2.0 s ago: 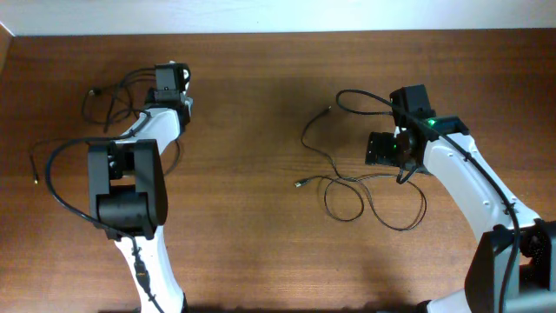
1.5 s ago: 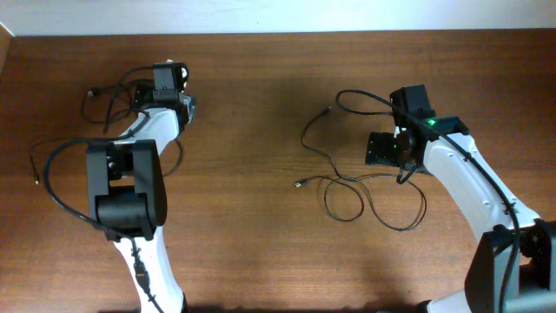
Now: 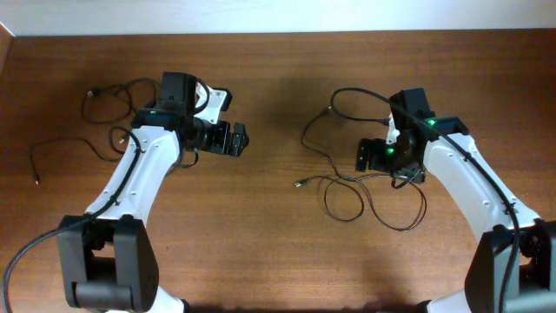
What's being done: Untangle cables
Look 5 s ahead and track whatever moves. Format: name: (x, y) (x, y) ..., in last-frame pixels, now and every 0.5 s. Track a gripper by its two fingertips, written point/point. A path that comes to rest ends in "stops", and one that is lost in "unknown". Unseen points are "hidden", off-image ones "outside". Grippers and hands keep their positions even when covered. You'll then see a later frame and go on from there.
thin black looped USB cable: (360, 182) (360, 182) (360, 182) (360, 182) (360, 182) (360, 182) (360, 182) (353, 182) (341, 182) (332, 181) (328, 183)
robot's left gripper: (212, 135)/(247, 141) (212, 135)/(247, 141) (212, 135)/(247, 141) (212, 135)/(247, 141) (212, 135)/(247, 141) (212, 135)/(247, 141) (178, 147)/(216, 135) (174, 149)/(212, 134) stops
robot's right gripper: (358, 165)/(394, 173) (336, 169)/(356, 180) (326, 168)/(337, 177) (326, 177)/(340, 187) (315, 180)/(330, 187) (311, 165)/(330, 158) (308, 184)/(316, 169) (301, 184)/(304, 178) (279, 158)/(280, 158) (289, 124)/(289, 124) (294, 126)/(298, 123)

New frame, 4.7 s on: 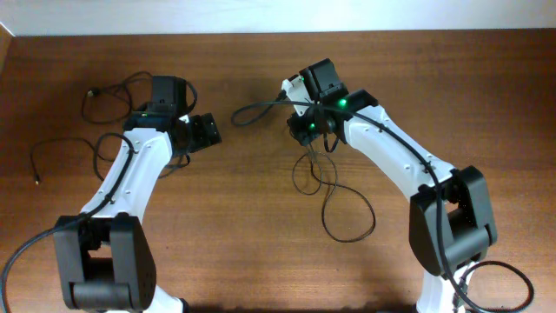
thin black looped USB cable: (329, 181) (327, 185) (325, 190) (320, 182) (264, 117) (221, 116) (214, 146) (217, 156) stops
robot's left gripper: (175, 149)/(212, 134) (175, 149)/(212, 134) (175, 149)/(212, 134) (189, 145)/(226, 135) (203, 119)/(244, 140) (146, 199)/(215, 243) (143, 197)/(213, 239) (143, 197)/(212, 239) (139, 196)/(209, 236) (125, 189)/(191, 207) (149, 199)/(195, 188)
robot's right gripper: (296, 124)/(296, 124) (288, 134)/(306, 122) (298, 160)/(315, 148) (310, 151)/(310, 151) (278, 74)/(278, 74) (199, 81)/(199, 81) (200, 117)/(205, 112) (208, 115)/(234, 100) (298, 132)/(328, 138) (377, 140)/(408, 156) (383, 147)/(416, 159)

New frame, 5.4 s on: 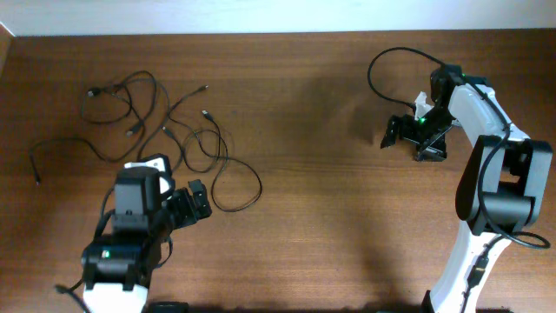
robot's left gripper: (160, 201)/(203, 188) (170, 211)/(210, 197) (172, 215)/(212, 202) stops
robot's right gripper: (383, 147)/(416, 159) (383, 147)/(416, 159) (383, 147)/(416, 159) (383, 147)/(416, 159) (401, 118)/(440, 129) (427, 102)/(474, 110) (464, 137)/(527, 138) (463, 139)/(525, 141) (441, 162)/(496, 161) (425, 209)/(478, 206) (424, 198)/(477, 194)

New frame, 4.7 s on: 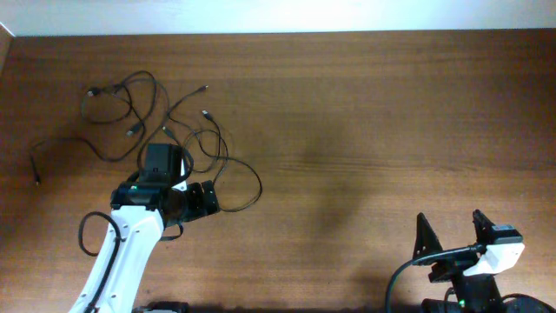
robot's right gripper: (422, 214)/(473, 211) (439, 184)/(500, 177) (424, 179)/(478, 173) (399, 188)/(443, 183) (393, 192)/(436, 185) (393, 193)/(439, 183) (400, 191)/(448, 185) (410, 187)/(457, 189) stops

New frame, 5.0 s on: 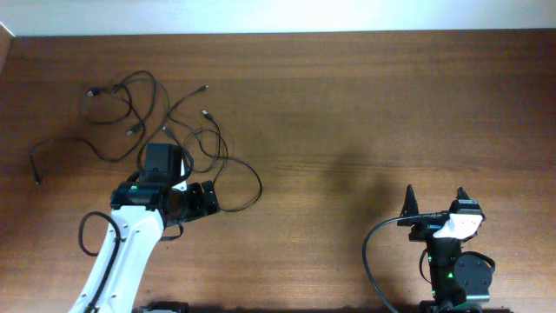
robot's left gripper: (172, 215)/(212, 202) (168, 209)/(209, 195) (168, 172)/(209, 161) (178, 158)/(218, 157) (184, 198)/(222, 197) (172, 195)/(214, 197) (157, 189)/(204, 193) stops

